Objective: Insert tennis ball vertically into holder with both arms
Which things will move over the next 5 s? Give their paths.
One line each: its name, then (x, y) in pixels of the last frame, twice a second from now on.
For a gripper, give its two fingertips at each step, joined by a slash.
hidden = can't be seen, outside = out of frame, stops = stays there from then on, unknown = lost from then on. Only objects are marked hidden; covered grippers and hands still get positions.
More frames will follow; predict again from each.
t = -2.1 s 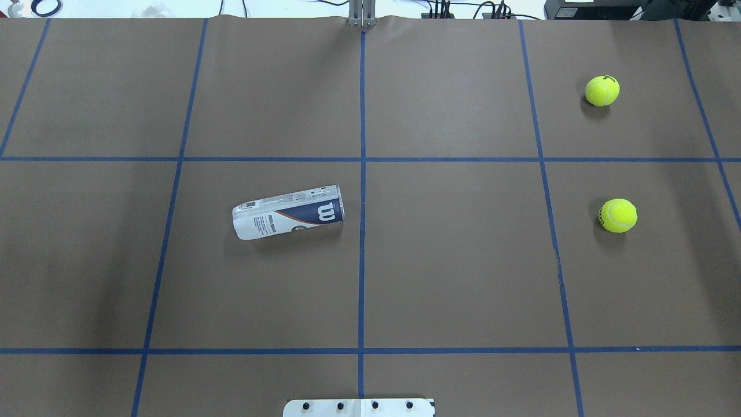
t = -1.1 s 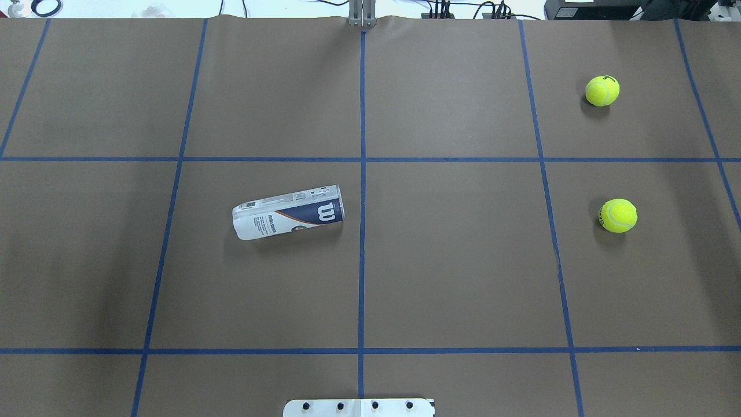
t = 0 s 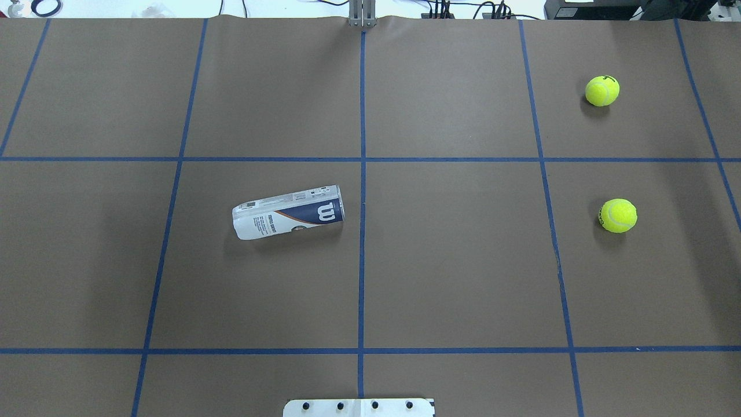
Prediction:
robot's left gripper: outside outside (106, 66)/(145, 83) (229, 109)/(260, 131) (308, 141)/(336, 175) (325, 152)/(341, 194) (332, 166)/(346, 207) (330, 172)/(344, 212) (331, 177)/(343, 217) stops

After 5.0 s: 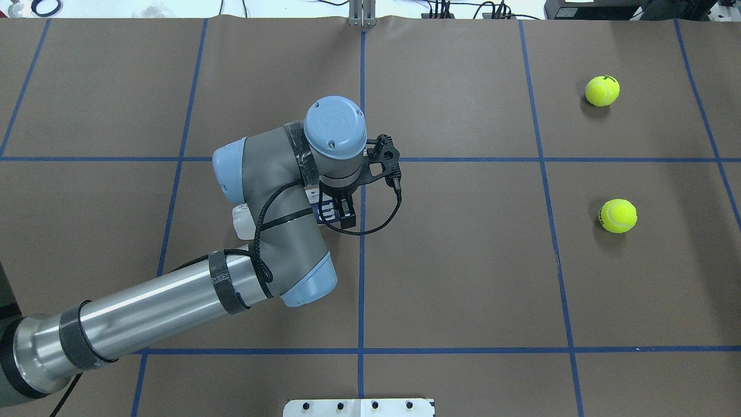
white and blue tennis ball can: (288, 213) (288, 213) (288, 213) (288, 213) (288, 212) (303, 193) (328, 163) (350, 135) (352, 123) (352, 118) (340, 140)
robot's left gripper: (334, 177)/(344, 217) (335, 182)/(344, 222) (338, 184)/(347, 223) (336, 181)/(344, 221) (336, 185)/(344, 221) (342, 172)/(349, 206) (356, 119)/(370, 157) (370, 76)/(399, 108) (352, 53)/(384, 82) (337, 70)/(369, 93) (324, 96)/(354, 119)

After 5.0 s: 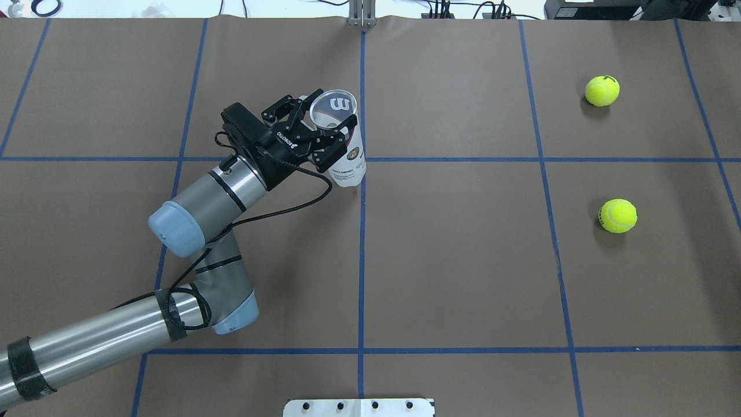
white and blue tennis ball can: (340, 139) (338, 148) (339, 154) (339, 159) stops
robot's left gripper: (325, 94)/(355, 117) (324, 106)/(353, 130) (326, 113)/(354, 136) (321, 113)/(355, 141) (327, 99)/(364, 129) (297, 80)/(340, 113) (225, 101)/(269, 133) (219, 140)/(259, 162) (228, 156)/(265, 176) (237, 164)/(274, 184) (238, 168)/(274, 188)
robot's right gripper: outside outside outside outside outside outside outside outside (702, 127)/outside (648, 168)/(693, 165) (619, 200)/(661, 194)

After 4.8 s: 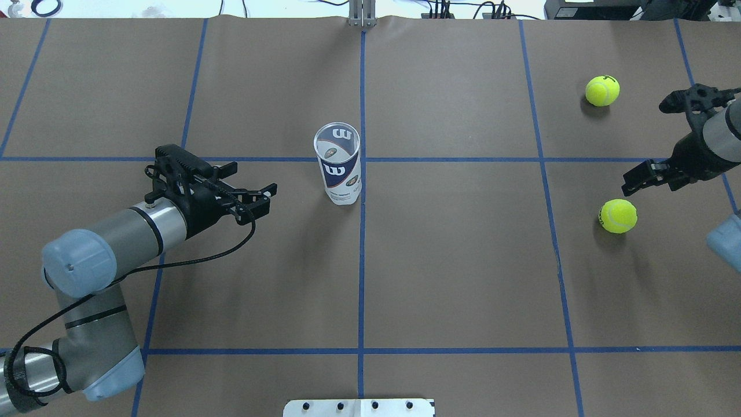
yellow tennis ball: (618, 215) (618, 215) (618, 215) (618, 215) (615, 214) (608, 197) (595, 175) (575, 156) (558, 140) (545, 133) (533, 131)
robot's left gripper: (238, 167)/(275, 187) (238, 168)/(275, 188) (242, 167)/(278, 187) (243, 168)/(279, 188) (242, 169)/(278, 188) (242, 169)/(278, 189) (264, 187)/(298, 207) (289, 194)/(322, 215) (309, 190)/(341, 213) (314, 183)/(346, 206) (312, 177)/(344, 199)
robot's right gripper: (625, 191)/(668, 186) (614, 208)/(656, 201) (608, 213)/(648, 206) (601, 218)/(640, 210) (598, 219)/(632, 211) (593, 204)/(619, 199) (579, 171)/(605, 168) (560, 152)/(585, 151) (542, 138)/(569, 138) (531, 131)/(558, 131) (517, 128)/(544, 129)

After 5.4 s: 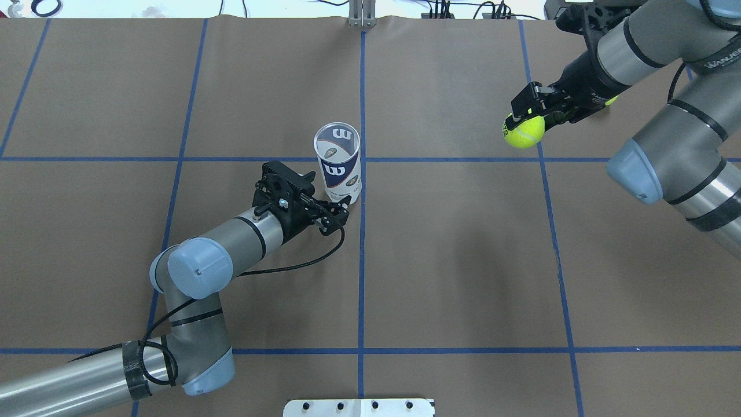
yellow tennis ball: (524, 130) (519, 130) (518, 131) (518, 131) (517, 131) (515, 130) (508, 126) (483, 116) (427, 95) (372, 97) (344, 111)
robot's left gripper: (315, 176)/(348, 198) (319, 172)/(352, 194) (314, 167)/(347, 188) (325, 165)/(358, 186) (334, 163)/(367, 184) (334, 164)/(367, 185) (336, 162)/(370, 183) (336, 161)/(369, 181) (339, 161)/(369, 180) stops
robot's right gripper: (509, 126)/(536, 129) (504, 127)/(532, 129) (502, 127)/(530, 130) (502, 128)/(529, 130) (502, 128)/(530, 130) (500, 127)/(528, 130) (495, 124)/(523, 127) (469, 111)/(498, 117) (415, 92)/(447, 101) (353, 84)/(388, 95) (326, 105)/(361, 113)

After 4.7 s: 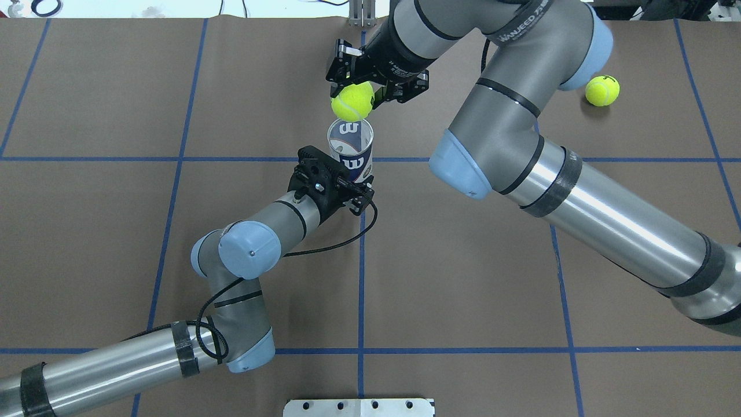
white and blue tennis ball can: (351, 159) (351, 157) (350, 154) (349, 152) (348, 151) (348, 149) (348, 143) stops
yellow tennis ball: (352, 101) (342, 114) (345, 116) hidden hidden hidden hidden hidden hidden hidden hidden
robot's left gripper: (342, 161)/(370, 178) (342, 159)/(370, 176) (341, 157)/(369, 174) (339, 154)/(367, 170) (339, 153)/(367, 169) (338, 151)/(366, 168) (338, 146)/(366, 163) stops
robot's right gripper: (337, 93)/(372, 103) (325, 107)/(360, 116) (327, 109)/(363, 117) (323, 105)/(373, 117) (344, 95)/(393, 107) (456, 57)/(500, 58) (527, 52)/(567, 44) (580, 60)/(618, 47) (589, 74)/(625, 60) (583, 92)/(619, 78) (587, 100)/(621, 85)

